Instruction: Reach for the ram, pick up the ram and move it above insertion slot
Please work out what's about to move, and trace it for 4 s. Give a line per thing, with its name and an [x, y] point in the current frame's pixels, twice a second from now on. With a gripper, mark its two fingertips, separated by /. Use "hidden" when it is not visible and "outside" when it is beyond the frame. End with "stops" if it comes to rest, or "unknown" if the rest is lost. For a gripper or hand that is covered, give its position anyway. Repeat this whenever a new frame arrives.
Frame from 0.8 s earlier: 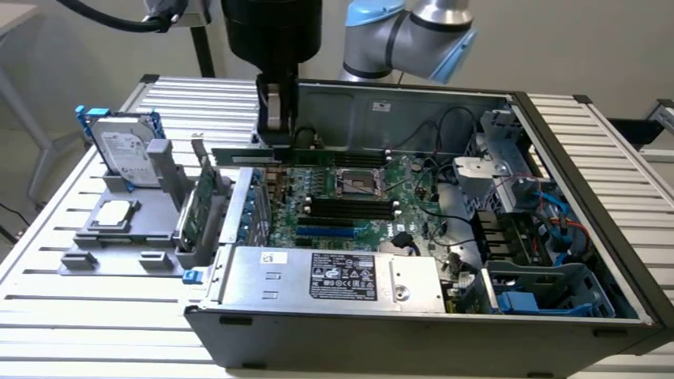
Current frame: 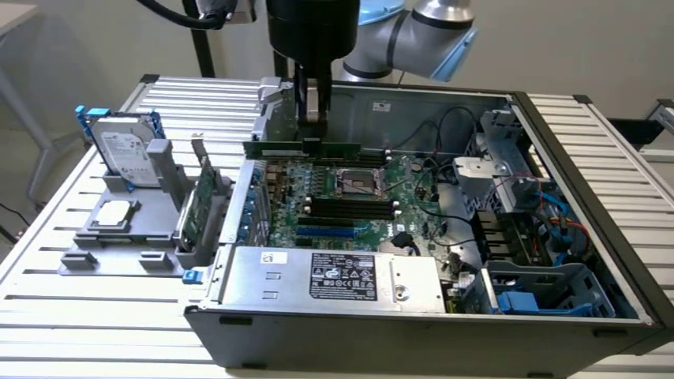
green RAM stick: [301, 151] [316, 146] [330, 141] [341, 136] [349, 130] [351, 126] [353, 124] stops
gripper: [315, 151]/[315, 153] [330, 146]/[331, 148] [344, 142]/[344, 144] [355, 136]/[355, 138] [362, 130]/[363, 132] [366, 125]/[366, 127] [368, 124]/[368, 125] stops

